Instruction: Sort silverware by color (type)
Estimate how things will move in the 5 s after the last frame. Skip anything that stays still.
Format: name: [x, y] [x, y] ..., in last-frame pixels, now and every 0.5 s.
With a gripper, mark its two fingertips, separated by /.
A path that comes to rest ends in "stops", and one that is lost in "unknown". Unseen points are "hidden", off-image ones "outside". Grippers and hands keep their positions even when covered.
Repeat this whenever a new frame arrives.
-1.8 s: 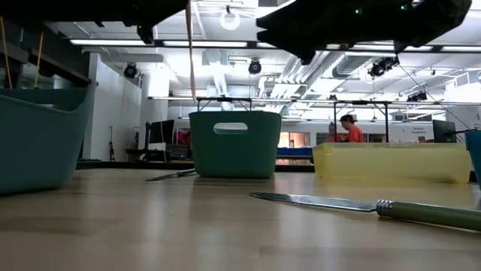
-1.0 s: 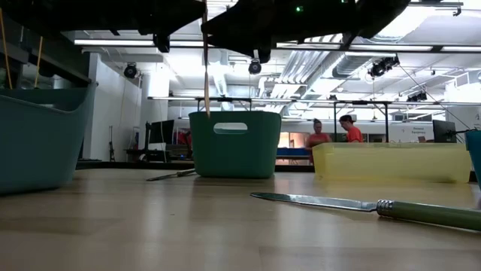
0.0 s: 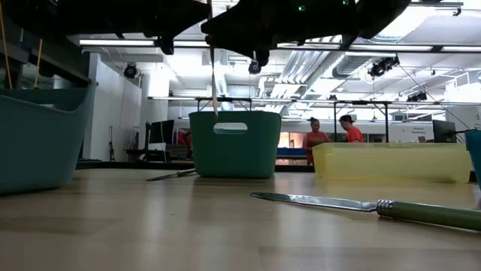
pale-handled table knife: [212, 51] [213, 53] [227, 52] [268, 44] [290, 49] [317, 40] [356, 27] hidden hidden hidden hidden
robot's left gripper: [210, 10]/[210, 9] [210, 13]/[210, 10] [207, 19]/[205, 8] [175, 14]/[171, 4] [168, 22]/[166, 13] [168, 23]/[166, 14] [168, 23]/[165, 14] [168, 27]/[165, 17] stops
robot's right gripper: [203, 29]/[206, 40] [204, 34]/[205, 36] [216, 37]/[216, 38] [268, 40]/[268, 40] [283, 41]/[284, 42] [283, 37]/[283, 38] [449, 17]/[449, 20] outside outside outside outside

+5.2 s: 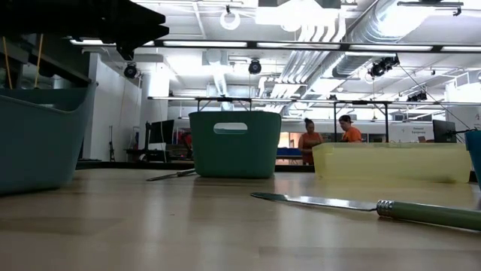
olive green-handled table knife: [385, 209] [385, 209] [385, 209] [385, 209] [385, 209] [382, 209] [379, 209] [377, 209] [376, 209] [375, 209] [369, 197]
robot's right gripper: outside outside [394, 132]/[393, 134] [378, 181]/[379, 180] [374, 193]/[384, 188] [378, 208]/[387, 201] [392, 240]/[398, 228] [394, 237]/[395, 235] [393, 238]/[394, 235] [393, 238]/[394, 235] [379, 213]/[380, 211]

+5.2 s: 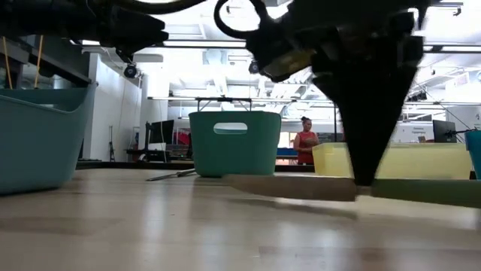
olive green-handled table knife: [365, 190] [370, 197] [372, 201] [372, 202] [370, 202] [368, 201] [366, 201] [365, 201] [366, 194] [366, 178] [371, 152]
robot's right gripper: [369, 184]/[369, 183] [373, 161]/[373, 161] [383, 163]/[382, 162] [407, 198]/[401, 196] [380, 205]/[378, 202] [390, 218]/[387, 214] [390, 219]/[387, 217] [385, 218]/[383, 216] [382, 217]/[381, 215] [382, 211]/[381, 209] [368, 163]/[367, 163]

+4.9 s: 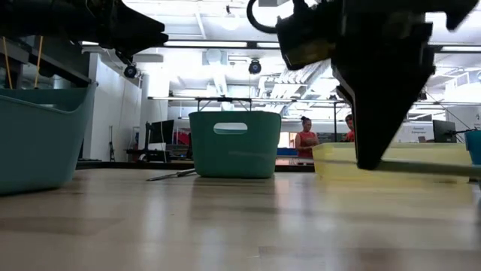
olive green-handled table knife: [367, 164] [381, 116] [345, 88] [270, 67] [235, 53] [219, 36] [209, 23] [199, 9] [195, 4] [195, 4] [194, 9]
robot's left gripper: [168, 37]/[165, 29] [168, 38]/[165, 30] [168, 39]/[165, 30] outside [155, 26]/[153, 19] [158, 33]/[155, 29] [180, 26]/[176, 19] [179, 21]/[172, 8] [194, 23]/[188, 11] [211, 25]/[207, 13] [208, 22]/[206, 18]
robot's right gripper: [367, 171]/[366, 171] [369, 103]/[368, 104] [359, 102]/[360, 103] [261, 58]/[262, 60] [233, 56]/[234, 58] [222, 39]/[223, 41] [196, 0]/[197, 3] outside outside outside outside

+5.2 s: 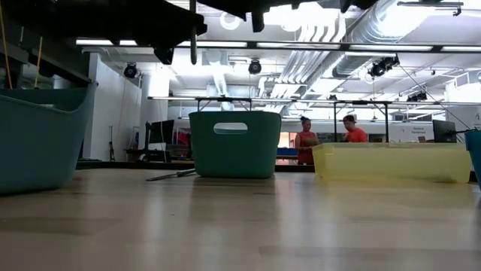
olive green-handled table knife: [193, 11] [162, 4] [144, 1] [147, 3] [148, 4] [146, 3] [110, 4] hidden hidden hidden hidden
gray-blue plastic basket: [38, 139] [38, 139] [38, 139] [38, 139] [38, 139] [38, 139] [38, 139] [36, 135] [34, 128] [33, 122] [35, 121]
robot's left gripper: [206, 27]/[205, 23] [173, 29]/[172, 25] [155, 22]/[154, 18] [160, 24]/[159, 20] [161, 23]/[160, 20] [161, 23]/[160, 20] [108, 26]/[106, 19] outside outside outside outside
robot's right gripper: outside [219, 20]/[224, 24] [280, 25]/[284, 30] outside outside/[302, 2] outside/[302, 3] [301, 6]/[303, 15] stops

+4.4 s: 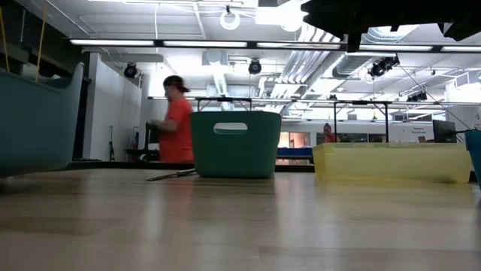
gray-blue plastic basket: [32, 123] [35, 121] [39, 127] [44, 141] stops
gray-green-handled table knife: [176, 175] [176, 175] [176, 175] [176, 175] [176, 175] [176, 175] [176, 175] [176, 175] [174, 175] [159, 174] [140, 172]
robot's left gripper: outside outside outside [23, 16]/outside [143, 59]/[143, 58] [165, 99]/[165, 99] [179, 143]/[179, 143] [172, 156]/[172, 156] [173, 174]/[173, 174] [154, 178]/[154, 178] [137, 174]/[137, 174]
robot's right gripper: [301, 8]/[302, 17] [301, 8]/[302, 17] [301, 8]/[303, 17] [301, 8]/[302, 17] [301, 9]/[302, 18] [301, 10]/[302, 19] [299, 20]/[301, 29] stops

